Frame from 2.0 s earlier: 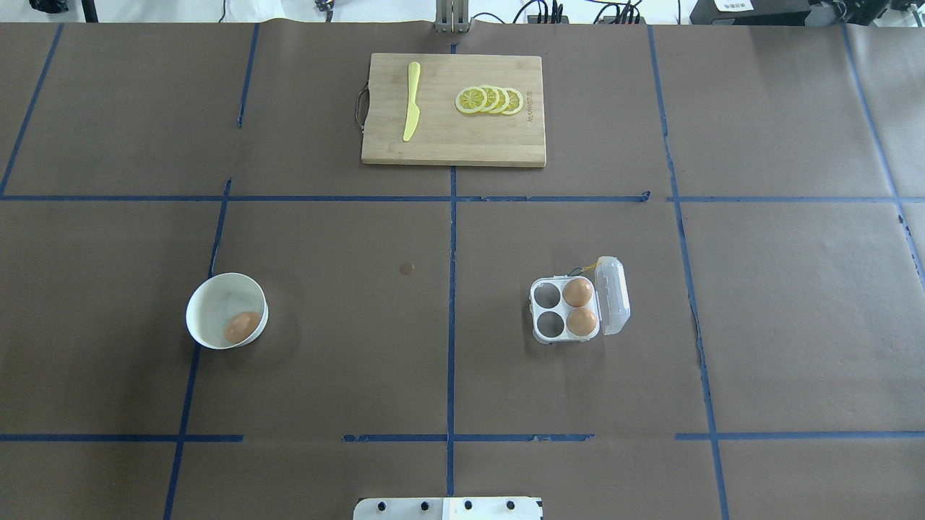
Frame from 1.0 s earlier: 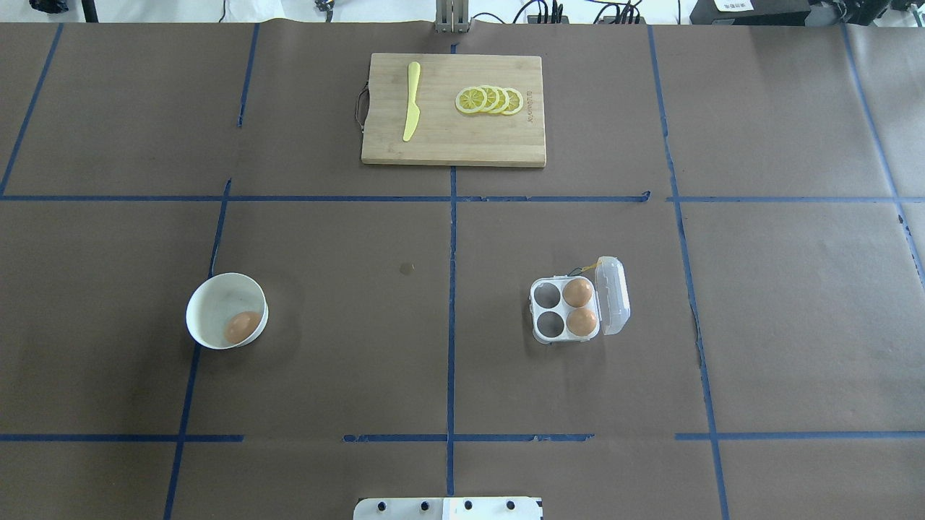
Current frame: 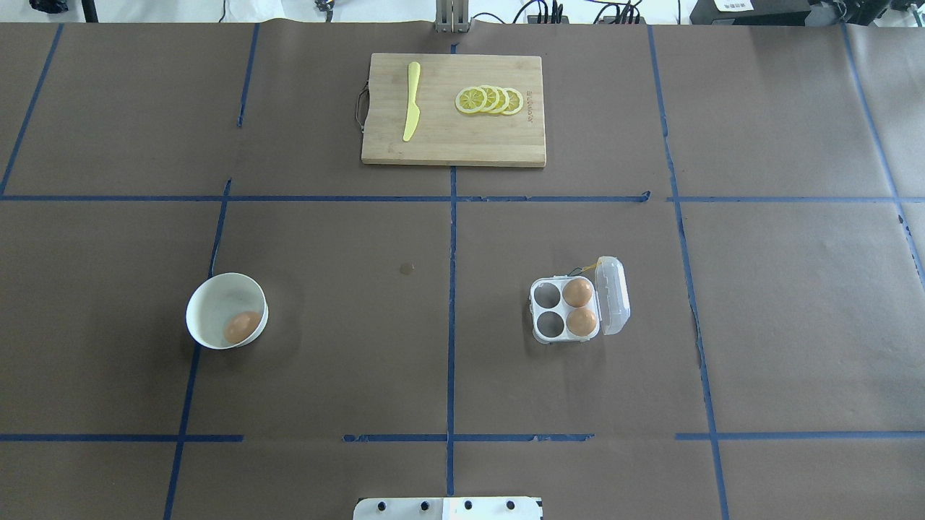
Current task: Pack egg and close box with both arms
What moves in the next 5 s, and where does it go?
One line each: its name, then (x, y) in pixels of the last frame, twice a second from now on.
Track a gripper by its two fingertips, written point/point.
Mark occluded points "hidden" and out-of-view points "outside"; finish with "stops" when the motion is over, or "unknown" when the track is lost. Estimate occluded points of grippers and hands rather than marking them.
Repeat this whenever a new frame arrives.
robot's left gripper: outside outside outside outside (32, 132)/(76, 159) (113, 186)/(161, 207) (183, 249)/(220, 267) (205, 279)/(235, 295) (212, 294)/(241, 311) (219, 302)/(248, 319) (224, 304)/(253, 321)

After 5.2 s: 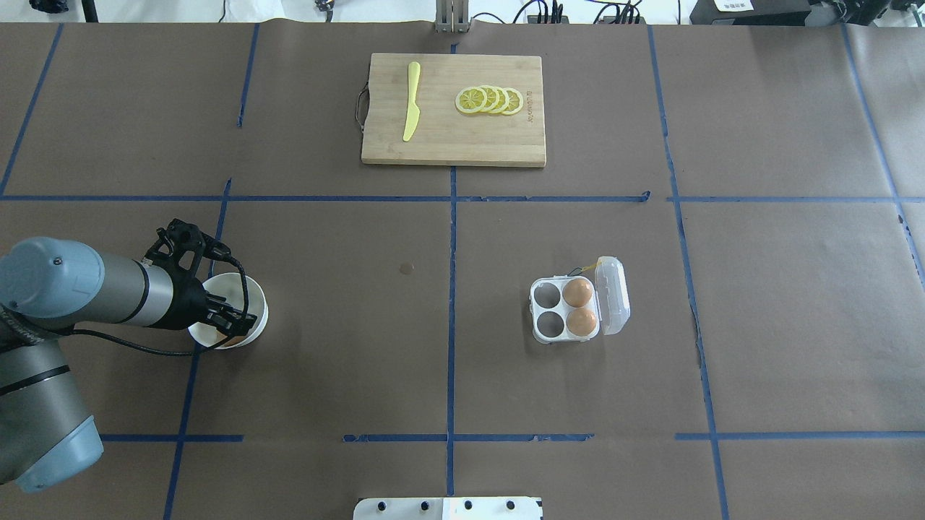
brown egg: (234, 326) (231, 323) (228, 321) (226, 319) (225, 319) (227, 315) (256, 290) (324, 252) (386, 229) (463, 255) (523, 276)
robot's left gripper: (224, 305)/(252, 322) (222, 307)/(253, 327) (221, 311)/(249, 328) (218, 315)/(247, 332) (216, 321)/(240, 335) (221, 318)/(243, 332) (235, 292)/(256, 308) (329, 248)/(348, 268) (386, 225)/(404, 247) (464, 251)/(482, 276) (527, 269)/(543, 296)

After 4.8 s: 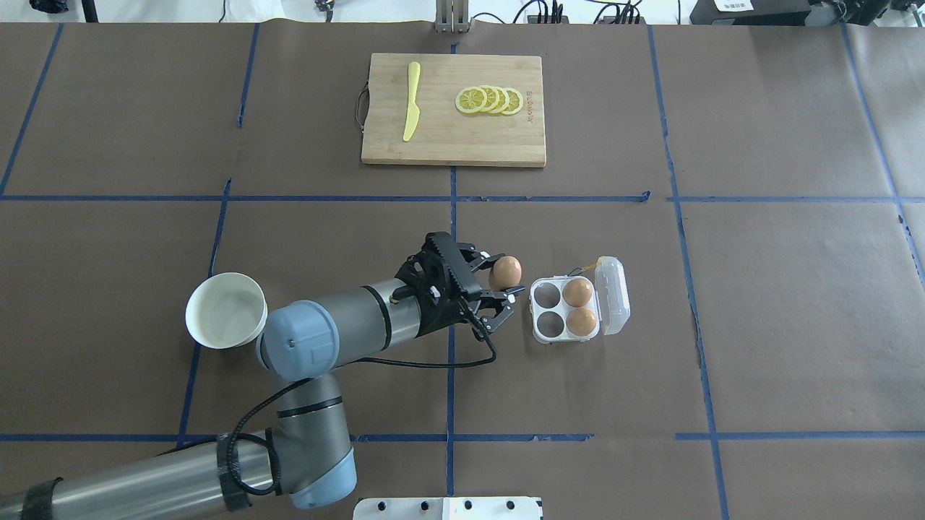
brown egg: (506, 272) (545, 283) (557, 292) (558, 298) (559, 303) (556, 312) (553, 321) stops
robot's left gripper: (504, 262)/(520, 289) (543, 272)/(558, 299) (552, 282)/(567, 308) (553, 292)/(568, 319) (554, 294)/(569, 320) (554, 295)/(570, 323) (552, 292)/(572, 326) (554, 269)/(575, 304) (497, 238)/(533, 283) (348, 163)/(393, 201) (128, 102)/(185, 131)

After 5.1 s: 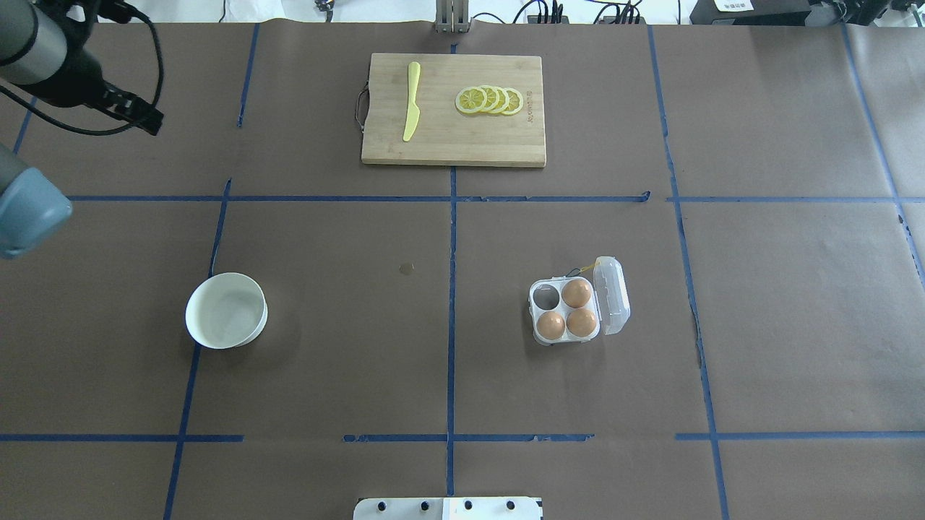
robot's left gripper: (96, 103)/(155, 129) outside outside outside stops
robot's right gripper: outside outside outside (883, 230)/outside (732, 268)/(783, 268) (652, 291)/(684, 295) (598, 298)/(598, 298) (646, 278)/(647, 278) (701, 253)/(744, 251) (858, 231)/(916, 216) outside

